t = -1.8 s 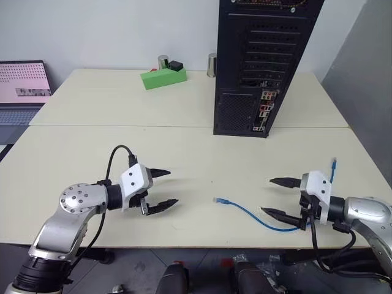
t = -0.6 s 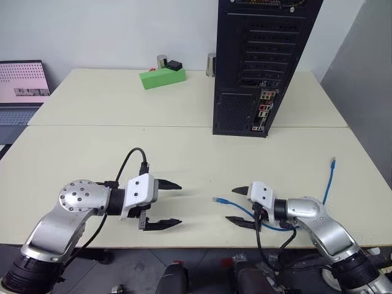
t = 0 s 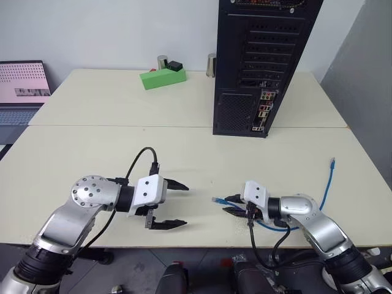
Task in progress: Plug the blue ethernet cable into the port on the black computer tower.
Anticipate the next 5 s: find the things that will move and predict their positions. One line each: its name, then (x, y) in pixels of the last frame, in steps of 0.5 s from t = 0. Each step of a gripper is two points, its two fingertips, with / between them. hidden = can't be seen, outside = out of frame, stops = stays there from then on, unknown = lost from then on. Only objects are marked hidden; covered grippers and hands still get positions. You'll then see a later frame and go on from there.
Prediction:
blue ethernet cable: (284, 209) (284, 206) (281, 204) (280, 202) (280, 202) (280, 197) stops
left gripper: (189, 189)/(187, 222) (200, 185)/(198, 215) (209, 188)/(207, 208) (212, 190)/(210, 200) (211, 189)/(210, 196) (212, 179)/(210, 186) (214, 174)/(210, 182) stops
right gripper: (224, 198)/(222, 209) (224, 195)/(223, 200) (219, 193)/(219, 197) (222, 188)/(221, 196) (233, 181)/(231, 197) (241, 174)/(234, 197) (233, 170)/(223, 192) (223, 171)/(215, 186) (218, 175)/(214, 182) stops

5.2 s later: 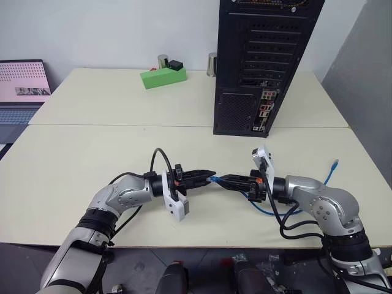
blue ethernet cable: (280, 195) (281, 197) (291, 187) (296, 176) (299, 171) (298, 170) (298, 170) (297, 169) (296, 169) (296, 168) (294, 167)
left gripper: (216, 173)/(212, 181) (216, 170)/(214, 186) (204, 153)/(214, 177) (220, 137)/(232, 159) (216, 126)/(233, 145) (214, 120)/(229, 138) stops
right gripper: (218, 177)/(216, 181) (221, 178)/(219, 181) (246, 146)/(244, 149) (265, 121)/(262, 123) (265, 113)/(263, 115) (264, 111)/(262, 114) (263, 111)/(261, 113) (263, 110)/(261, 113) (262, 110)/(260, 112) (262, 108)/(259, 111) (261, 107)/(258, 109)

